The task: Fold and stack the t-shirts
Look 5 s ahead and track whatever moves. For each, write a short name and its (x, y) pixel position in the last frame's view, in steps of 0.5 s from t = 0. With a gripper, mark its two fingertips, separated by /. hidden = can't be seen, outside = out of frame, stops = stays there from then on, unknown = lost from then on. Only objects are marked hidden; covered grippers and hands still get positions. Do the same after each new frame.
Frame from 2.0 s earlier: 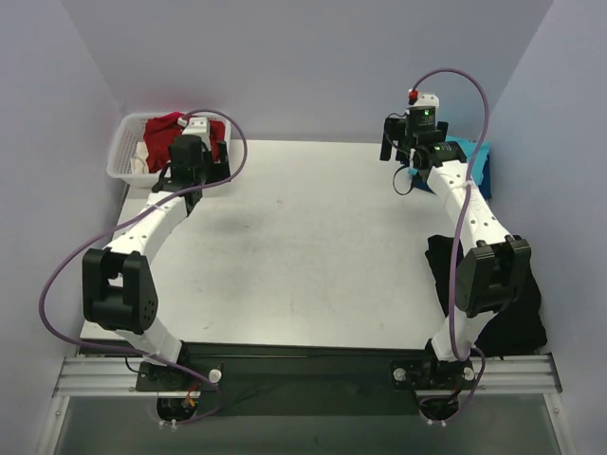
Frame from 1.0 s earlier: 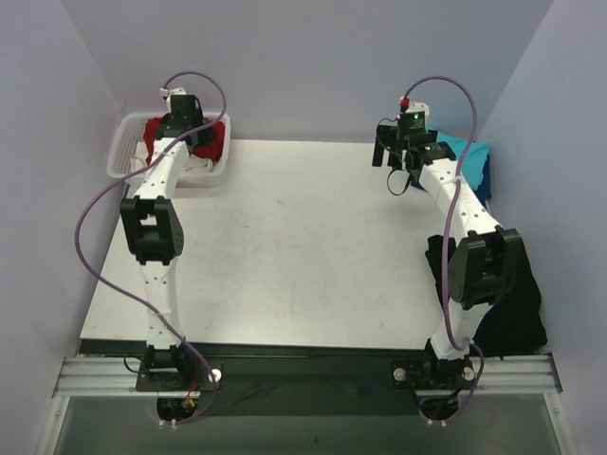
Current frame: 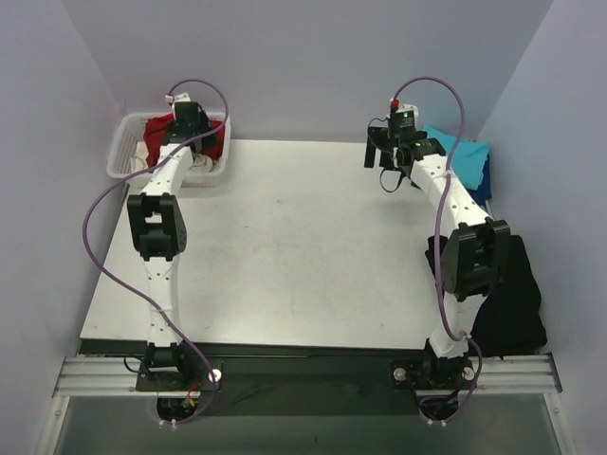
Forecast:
dark red t-shirt: (182, 140) (182, 140) (182, 140) (185, 139) (200, 129) (249, 112) (289, 185) (304, 219) (284, 211) (278, 212) (269, 212)
robot's left gripper: (190, 147)/(210, 139) (186, 140)/(206, 131) (197, 141)/(215, 132) (206, 141)/(206, 141) (206, 107)/(206, 107) (217, 33)/(217, 33) (290, 111)/(290, 111) (306, 181)/(306, 181) (261, 178)/(261, 178) (239, 189)/(239, 189) (228, 195)/(228, 195)
robot's right gripper: (373, 162)/(404, 165) (371, 164)/(402, 166) (373, 162)/(405, 163) (376, 168)/(407, 168) (379, 166)/(409, 169) (391, 155)/(419, 164) (393, 168)/(420, 177) (393, 175)/(418, 182) (352, 196)/(375, 198) (322, 203)/(342, 204) (313, 200)/(330, 202)

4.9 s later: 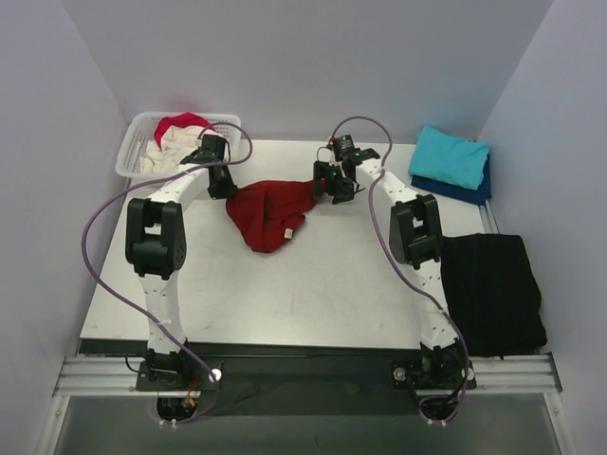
dark red t-shirt: (270, 212) (263, 209) (268, 211) (270, 211) (276, 213) (278, 179) (294, 198) (305, 244) (329, 254) (337, 254) (340, 253)
robot's left gripper: (229, 196)/(229, 196) (220, 184)/(220, 184) (225, 200)/(225, 200) (230, 205)/(230, 205) (231, 200)/(231, 200) (235, 150)/(235, 150) (229, 162)/(229, 162) (249, 204)/(249, 204) (244, 210)/(260, 208) (241, 242)/(255, 243) (242, 281)/(258, 279)
robot's right gripper: (314, 200)/(331, 202) (317, 201)/(318, 201) (310, 196)/(321, 198) (299, 185)/(302, 186) (326, 189)/(326, 189) (368, 158)/(368, 158) (390, 170)/(390, 170) (400, 214)/(401, 214) (407, 233)/(407, 233) (419, 230)/(419, 231) (413, 233)/(413, 233)

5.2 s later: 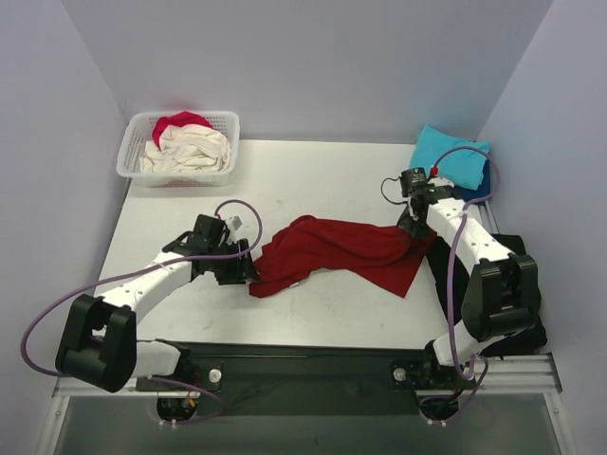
dark red t-shirt: (340, 253) (340, 253) (340, 252) (336, 240) (323, 220) (306, 211) (291, 244) (313, 251) (315, 228) stops
robot's left gripper: (244, 281)/(260, 278) (248, 282)/(261, 279) (260, 284)/(261, 284) (245, 228)/(245, 228) (199, 172)/(199, 172) (158, 145)/(158, 145) (159, 148)/(159, 148) (232, 187)/(232, 187) (258, 151)/(260, 151) (235, 157)/(260, 155) (219, 208)/(245, 203)
robot's right gripper: (411, 234)/(412, 234) (411, 234)/(411, 234) (411, 235)/(411, 235) (422, 227)/(422, 227) (446, 196)/(447, 196) (450, 211)/(450, 211) (447, 216)/(447, 216) (407, 221)/(407, 222) (401, 191)/(401, 191) (410, 178)/(428, 189) (393, 204)/(412, 212)

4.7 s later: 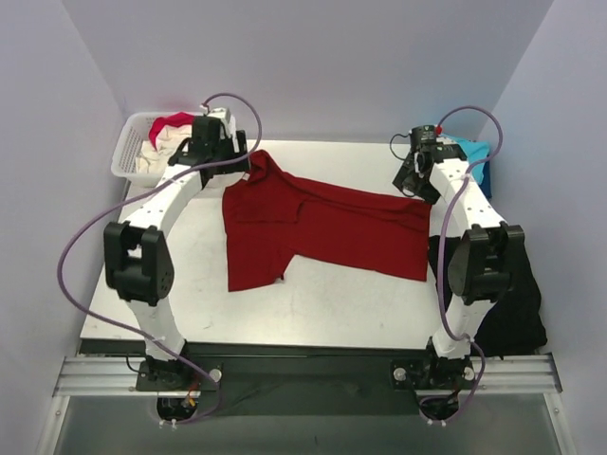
dark red t-shirt: (315, 224) (315, 224) (315, 224) (315, 224) (315, 224) (315, 224) (304, 225) (294, 227) stops
robot's left gripper: (222, 166)/(249, 163) (214, 263)/(240, 255) (222, 284)/(243, 276) (222, 293)/(243, 285) (228, 288)/(238, 284) (235, 285)/(235, 285) (208, 263)/(208, 263) (196, 261)/(196, 261) stops
robot's right gripper: (404, 191)/(423, 200) (391, 219)/(410, 228) (391, 227)/(410, 236) (392, 227)/(410, 236) (392, 227)/(409, 236) (396, 230)/(413, 238) (399, 261)/(416, 269) (397, 274)/(414, 282) (389, 287)/(403, 294) (386, 288)/(394, 293) (385, 293)/(403, 302)

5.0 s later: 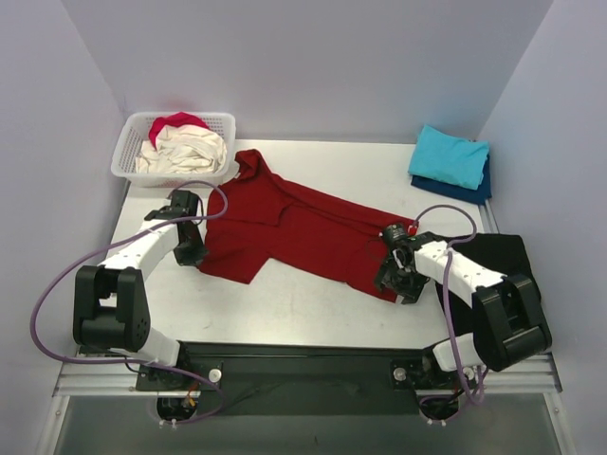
dark red t-shirt: (294, 227) (294, 227) (293, 227) (291, 224) (286, 208) (283, 188) (289, 186) (294, 200) (313, 204) (284, 162) (280, 174)
robot's left gripper: (197, 265)/(197, 265) (196, 265)/(196, 265) (192, 265)/(192, 265) (193, 261)/(193, 261) (185, 173)/(185, 173) (152, 74)/(152, 74) (113, 70)/(113, 70) (128, 55)/(128, 55) (188, 71)/(188, 71) (111, 28)/(111, 28) (67, 39)/(67, 39)
robot's right gripper: (384, 292)/(403, 302) (389, 299)/(401, 305) (387, 296)/(392, 298) (394, 292)/(394, 292) (426, 223)/(426, 223) (449, 167)/(449, 167) (471, 188)/(472, 188) (467, 164)/(467, 164) (464, 129)/(465, 129) (489, 140)/(489, 140) (501, 144)/(502, 145)

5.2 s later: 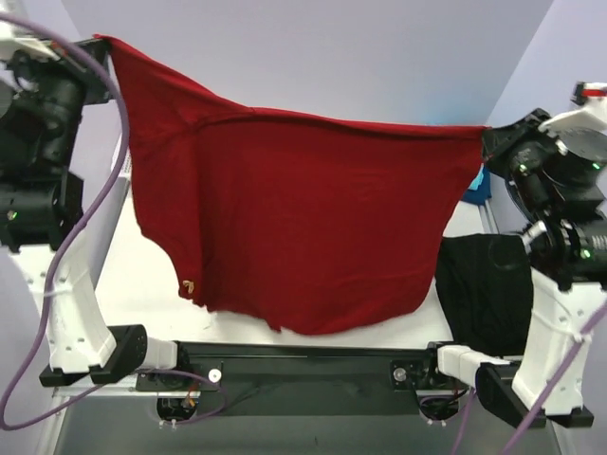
dark red t-shirt: (289, 203) (317, 193) (332, 139) (309, 181) (311, 226) (309, 228) (307, 233) (305, 235) (305, 225) (305, 219) (305, 217)
robot's left gripper: (99, 38)/(99, 38) (183, 55)/(183, 55) (167, 33)/(167, 33) (217, 258)/(217, 258) (197, 276)/(197, 276) (189, 281)/(189, 281) (189, 301)/(189, 301) (191, 305)/(191, 305) (196, 252)/(196, 252) (197, 222)/(197, 222) (210, 204)/(210, 204)
robot's right gripper: (486, 132)/(486, 132) (451, 116)/(451, 116) (475, 122)/(475, 123) (400, 277)/(400, 277) (404, 293)/(404, 293) (409, 301)/(409, 301) (411, 308)/(411, 308) (415, 312)/(415, 312) (416, 267)/(416, 267) (413, 256)/(413, 256) (411, 249)/(411, 249)

